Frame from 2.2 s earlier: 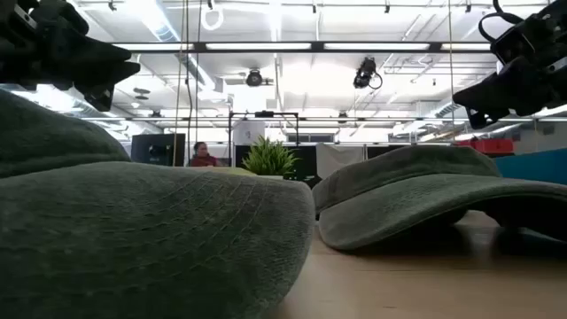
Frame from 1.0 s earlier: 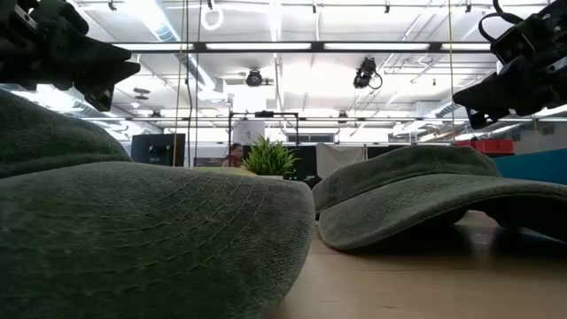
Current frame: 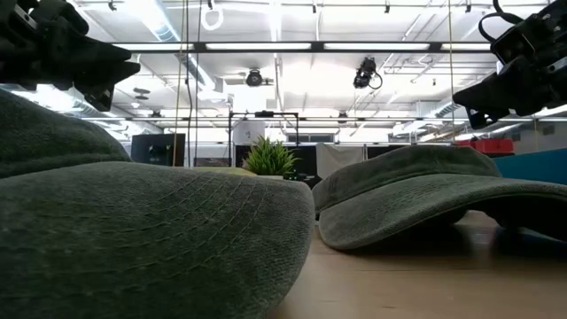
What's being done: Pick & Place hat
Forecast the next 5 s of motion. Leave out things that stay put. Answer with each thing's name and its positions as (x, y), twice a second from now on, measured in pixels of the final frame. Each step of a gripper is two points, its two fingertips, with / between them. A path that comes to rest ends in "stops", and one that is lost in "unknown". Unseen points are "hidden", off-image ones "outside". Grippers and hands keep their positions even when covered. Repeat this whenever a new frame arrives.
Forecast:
robot's left gripper: (138, 70)/(130, 59) (138, 70)/(130, 59) (139, 70)/(130, 59) (139, 69)/(130, 60) (139, 68)/(130, 61) (139, 70)/(130, 59) (145, 46)/(141, 39) (137, 10)/(135, 2) (149, 63)/(148, 58) (102, 119)/(104, 112) (94, 160)/(99, 158)

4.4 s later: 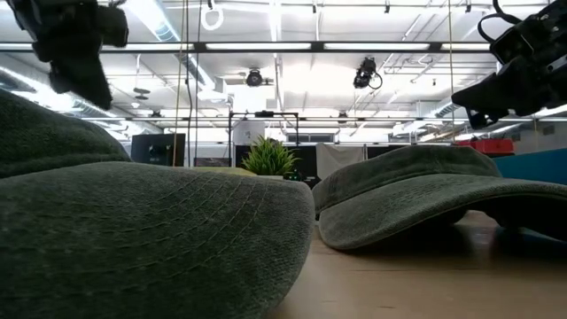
dark gray visor hat: hidden hidden hidden hidden (173, 102) (189, 152) (183, 171) stops
robot's left gripper: (107, 111)/(108, 103) (95, 154)/(99, 151) (91, 179)/(95, 180) (120, 120)/(120, 120) (172, 77)/(172, 77) (186, 139)/(186, 139) (166, 163)/(167, 163) (165, 164)/(170, 165) (194, 125)/(199, 126) stops
robot's right gripper: (455, 98)/(454, 99) (455, 98)/(454, 99) (455, 99)/(454, 99) (455, 99)/(454, 99) (455, 99)/(454, 99) (455, 99)/(454, 99) (455, 99)/(454, 99) (454, 98)/(453, 99) (435, 82)/(435, 82) (436, 30)/(436, 31) (379, 12)/(379, 13)

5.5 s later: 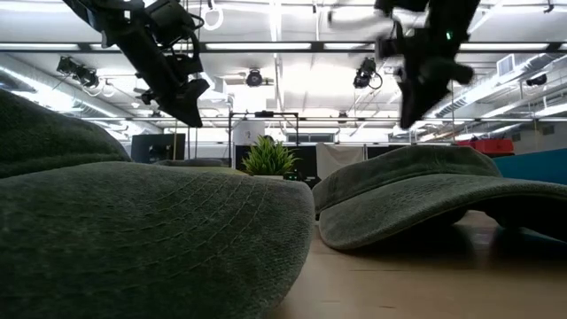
light gray visor hat: hidden hidden hidden (325, 153) (310, 140) (303, 131) (301, 126) (299, 121) (291, 116) (280, 110) (259, 109)
robot's left gripper: (195, 124)/(201, 125) (195, 124)/(201, 125) (195, 124)/(200, 125) (219, 115)/(223, 112) (229, 104)/(233, 101) (237, 93)/(239, 86) (234, 95)/(237, 87) (233, 99)/(235, 92) (239, 87)/(240, 79) (240, 84)/(241, 79) (216, 70)/(216, 70)
robot's right gripper: (410, 135)/(405, 132) (412, 174)/(402, 168) (401, 184)/(399, 183) (324, 136)/(324, 136) (305, 121)/(305, 121) (296, 106)/(296, 106) (300, 106)/(299, 106) (301, 102)/(301, 101) (288, 94)/(288, 94) (281, 90)/(281, 89) (283, 95)/(283, 93)

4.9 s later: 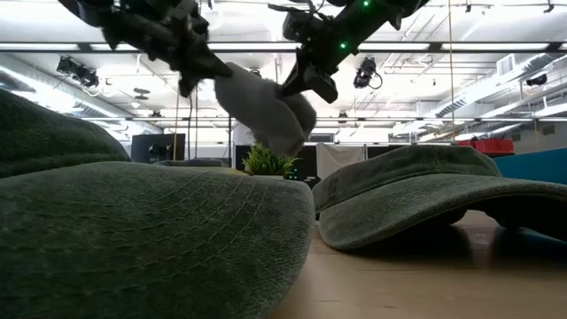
light gray visor hat: (266, 107) (231, 116) (196, 126) (161, 135) (185, 153) (184, 155) (186, 164) (192, 165) (198, 164) stops
robot's left gripper: (229, 74)/(229, 74) (161, 76)/(161, 75) (121, 41)/(121, 40) (135, 97)/(136, 96) (155, 144)/(156, 143) (119, 145)/(123, 141) (138, 98)/(141, 96) (129, 173)/(129, 173) (132, 158)/(132, 158) (155, 109)/(155, 109) (159, 105)/(160, 102)
robot's right gripper: (283, 94)/(283, 92) (280, 96)/(280, 93) (280, 96)/(280, 94) (278, 96)/(278, 93) (274, 96)/(274, 94) (223, 111)/(223, 111) (206, 133)/(206, 133) (218, 172)/(218, 172) (223, 161)/(223, 161) (255, 87)/(256, 87) (311, 65)/(309, 76)

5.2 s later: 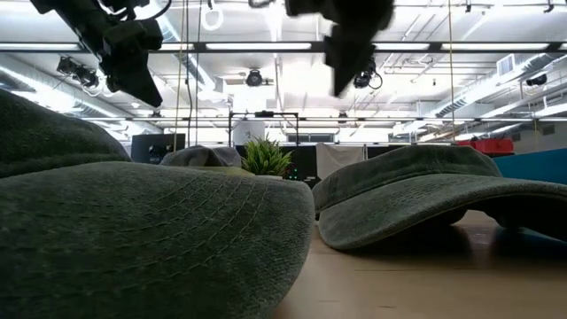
olive green visor hat: (439, 197) (439, 202) (433, 191) (453, 137) (493, 64) (545, 90) hidden hidden hidden hidden hidden
blue plastic bin: (542, 191) (542, 191) (542, 191) (542, 191) (542, 191) (542, 191) (541, 191) (539, 191) (533, 190) (522, 189) (513, 188)
robot's left gripper: (159, 105)/(160, 102) (160, 105)/(161, 102) (170, 97)/(171, 94) (187, 79)/(189, 76) (188, 79)/(188, 76) (193, 72)/(194, 68) stops
robot's right gripper: (343, 80)/(340, 95) (416, 171)/(411, 179) (400, 189)/(400, 190) (391, 70)/(391, 70) outside outside outside outside outside outside outside

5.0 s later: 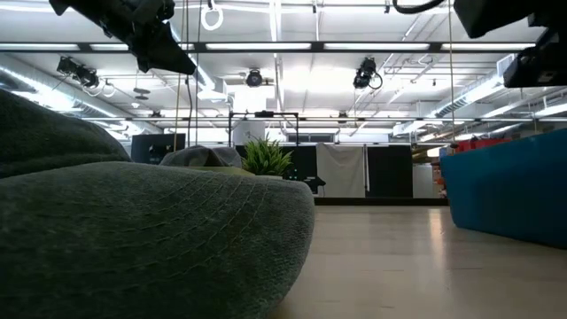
olive green visor hat: hidden (542, 146) (542, 146) (542, 146) (542, 159) hidden hidden hidden hidden hidden hidden
robot's right gripper: outside outside outside outside outside outside (366, 37)/(365, 39) (322, 13)/(321, 13) (291, 5)/(291, 6) (245, 37)/(245, 38) outside

